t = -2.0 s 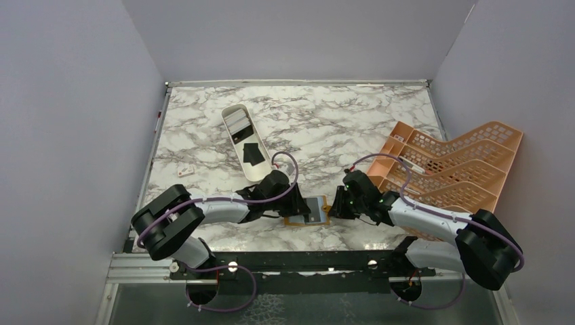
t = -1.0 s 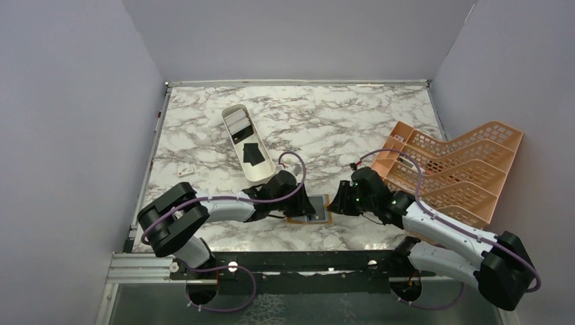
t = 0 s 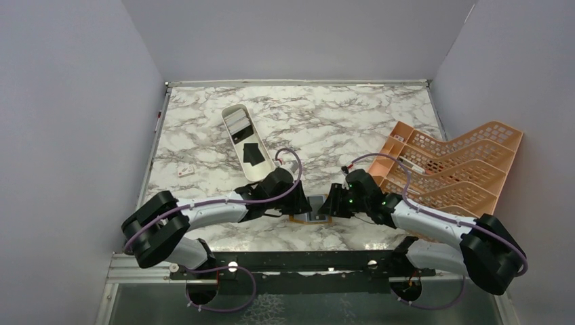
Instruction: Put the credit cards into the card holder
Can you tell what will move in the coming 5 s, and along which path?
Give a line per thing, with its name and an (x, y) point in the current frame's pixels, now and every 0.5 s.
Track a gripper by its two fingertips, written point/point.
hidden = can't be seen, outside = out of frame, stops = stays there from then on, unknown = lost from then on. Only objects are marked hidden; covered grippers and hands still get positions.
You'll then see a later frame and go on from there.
robot's left gripper: (305, 209)/(311, 209) (293, 205)/(303, 206) (288, 205)/(299, 207) (288, 205)/(298, 207) (287, 206)/(297, 208) (295, 209)/(295, 209) stops

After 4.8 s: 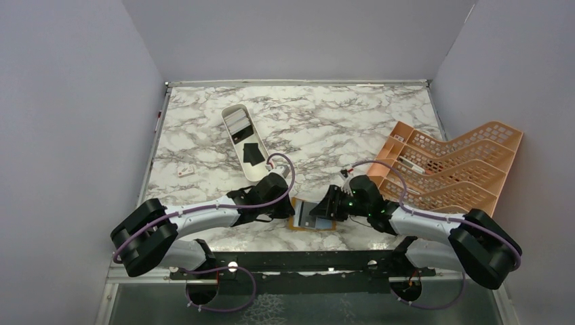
robot's left gripper: (294, 212)/(294, 212) (294, 212)/(294, 212) (295, 211)/(295, 211) (295, 213)/(295, 213) (288, 207)/(294, 207) (278, 173)/(288, 174) (244, 141)/(255, 146) (235, 127)/(245, 135) (237, 124)/(246, 133) (236, 125)/(242, 131) (239, 126)/(241, 129)
robot's right gripper: (310, 213)/(317, 215) (307, 208)/(312, 210) (303, 208)/(308, 210) (301, 210)/(306, 212) (315, 211)/(320, 212) (320, 213)/(326, 214) (322, 209)/(328, 209) stops

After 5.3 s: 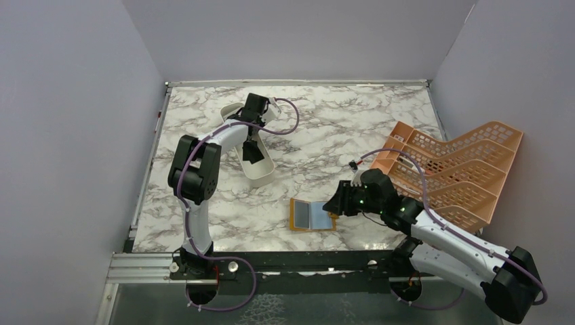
black credit card: hidden hidden hidden (270, 136) (284, 163) (294, 180) (302, 190) (309, 201) (315, 208) stops
robot's left gripper: (239, 126)/(241, 129) (241, 125)/(242, 126) (242, 124)/(242, 124) (256, 122)/(256, 122) (283, 164)/(283, 164) (292, 177)/(292, 177) (292, 183)/(295, 183) (284, 193)/(291, 193) (285, 209)/(292, 209) (286, 215)/(289, 216) (288, 217)/(288, 217)
robot's right gripper: (324, 207)/(330, 207) (323, 207)/(329, 207) (322, 208)/(328, 207) (322, 199)/(326, 198) (317, 189)/(320, 188) (305, 186)/(307, 185) (307, 189)/(307, 189) (314, 200)/(314, 200) (319, 207)/(319, 207) stops

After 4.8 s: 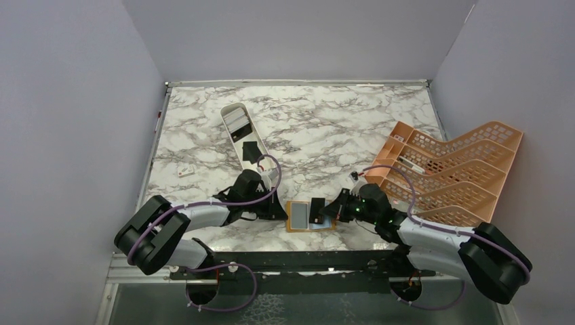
robot's left gripper: (288, 216)/(288, 216) (288, 219)/(288, 219) (289, 220)/(289, 220) (289, 221)/(289, 221) (289, 221)/(289, 221) (289, 221)/(289, 221) (289, 221)/(289, 221) (290, 221)/(290, 221) (286, 218)/(293, 218) (289, 212)/(297, 212) (295, 211)/(300, 211)
robot's right gripper: (321, 211)/(321, 211) (319, 210)/(319, 210) (320, 211)/(320, 211) (319, 216)/(319, 216) (316, 219)/(316, 219) (313, 219)/(313, 219) (306, 216)/(310, 217) (313, 214)/(317, 214) (310, 216)/(313, 217) (309, 216)/(313, 217) (312, 213)/(319, 214)

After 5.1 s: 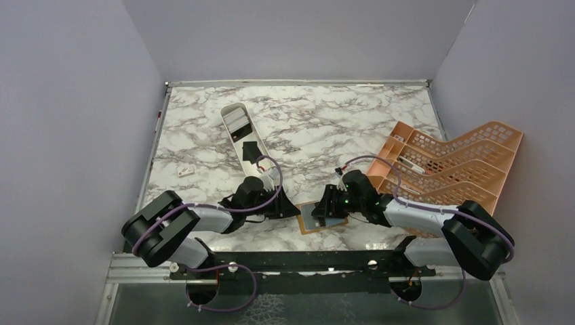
black credit card: (318, 215) (323, 214) (315, 215) (314, 215) (310, 215) stops
robot's left gripper: (296, 212)/(300, 212) (298, 214)/(302, 214) (297, 215)/(301, 214) (297, 216)/(300, 215) (298, 216)/(300, 216) (296, 215)/(299, 214) (285, 191)/(293, 192) (256, 142)/(268, 148) (232, 124)/(243, 132) stops
robot's right gripper: (313, 212)/(320, 214) (317, 212)/(326, 213) (317, 212)/(322, 213) (317, 211)/(323, 212) (310, 212)/(315, 213) (309, 213)/(315, 214) (320, 209)/(327, 209) (327, 207)/(334, 207) stops

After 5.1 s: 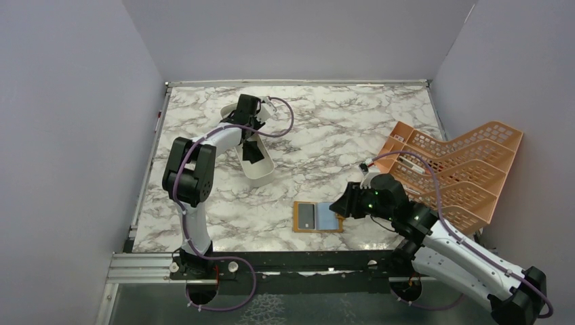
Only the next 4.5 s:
black credit card: hidden hidden hidden hidden hidden (291, 156) (303, 194) (307, 210) (305, 213) (305, 213)
robot's left gripper: (235, 122)/(241, 130) (237, 123)/(240, 127) (237, 119)/(238, 121) (241, 122)/(241, 122) (260, 115)/(260, 115) (288, 154)/(288, 154) (300, 197)/(300, 197) (306, 206)/(306, 206) (303, 209)/(303, 209) (303, 210)/(303, 210)
robot's right gripper: (330, 207)/(338, 206) (331, 208)/(338, 207) (330, 208)/(338, 207) (328, 207)/(336, 206) (329, 208)/(337, 209) (338, 213)/(347, 214) (337, 212)/(345, 214) (337, 218)/(342, 219) (334, 219)/(338, 220) (332, 222)/(335, 223)

